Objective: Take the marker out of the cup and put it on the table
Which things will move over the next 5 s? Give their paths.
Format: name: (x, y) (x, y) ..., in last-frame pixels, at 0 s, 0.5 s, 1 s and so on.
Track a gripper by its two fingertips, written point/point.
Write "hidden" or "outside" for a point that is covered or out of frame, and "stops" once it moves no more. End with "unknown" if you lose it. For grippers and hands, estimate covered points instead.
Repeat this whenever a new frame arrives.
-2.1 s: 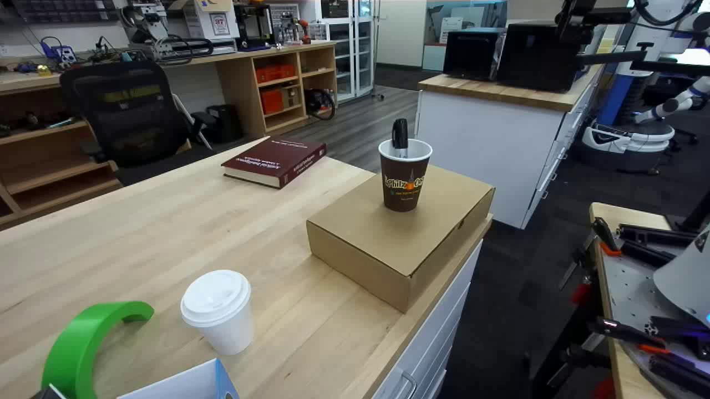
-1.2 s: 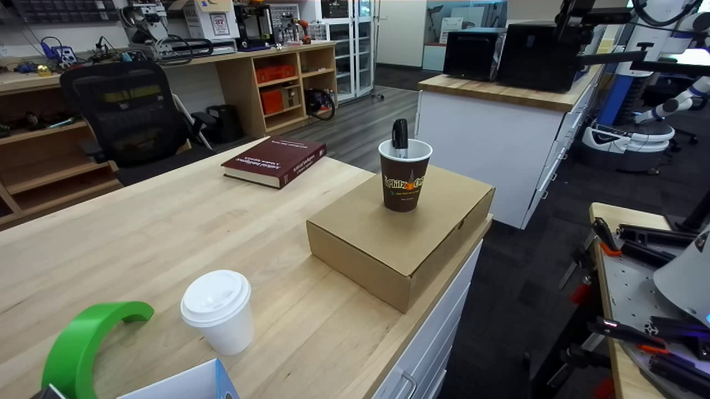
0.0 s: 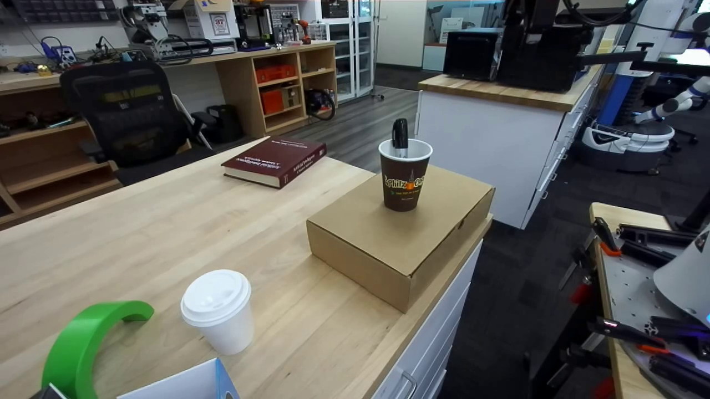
gripper: (506, 50)/(523, 60) (478, 50)/(499, 61) (451, 58)/(476, 69) (428, 74)/(455, 86) (425, 75)/(452, 87) (418, 94)/(442, 107) (398, 107)/(423, 122) (394, 119)/(419, 134) (393, 125)/(416, 140) (393, 130)/(407, 139) (395, 131)/(400, 135)

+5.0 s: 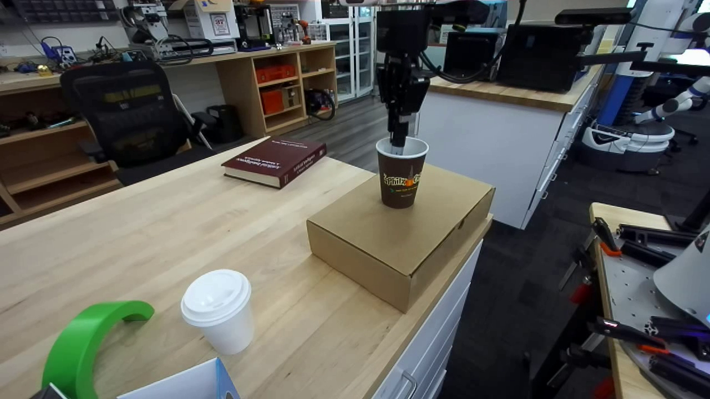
gray marker with black cap: (397, 158) (401, 151) (405, 144) (407, 120) (408, 86) (418, 78) (435, 88) (448, 128) (453, 151) (444, 168) (432, 191)
gripper: (395, 131)/(400, 135) (395, 131)/(401, 135) (400, 125)/(407, 129) (409, 88)/(417, 92) (411, 51)/(419, 55) (419, 35)/(425, 38) (434, 65)/(440, 68) (442, 109)/(448, 111) (445, 133)/(451, 135) (435, 140)/(441, 141) (426, 143)/(440, 146)

